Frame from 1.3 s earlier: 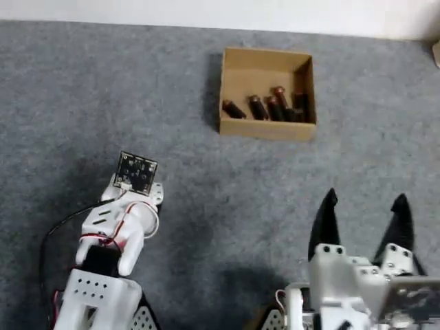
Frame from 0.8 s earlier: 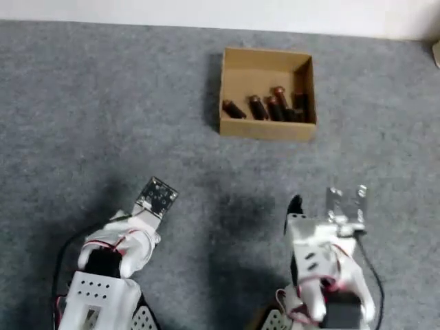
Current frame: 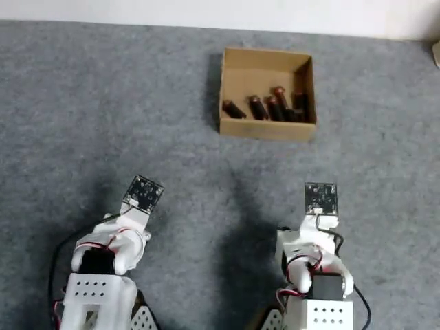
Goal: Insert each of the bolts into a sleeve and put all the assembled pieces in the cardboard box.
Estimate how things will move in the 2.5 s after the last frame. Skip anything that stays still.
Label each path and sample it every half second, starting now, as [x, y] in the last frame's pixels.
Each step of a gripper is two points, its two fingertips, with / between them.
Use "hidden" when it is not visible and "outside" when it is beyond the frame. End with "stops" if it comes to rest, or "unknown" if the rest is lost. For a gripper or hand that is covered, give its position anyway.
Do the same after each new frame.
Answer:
left gripper: [126, 228]/[140, 234] [119, 236]/[133, 241] stops
right gripper: [284, 228]/[320, 232] [293, 226]/[327, 234] stops

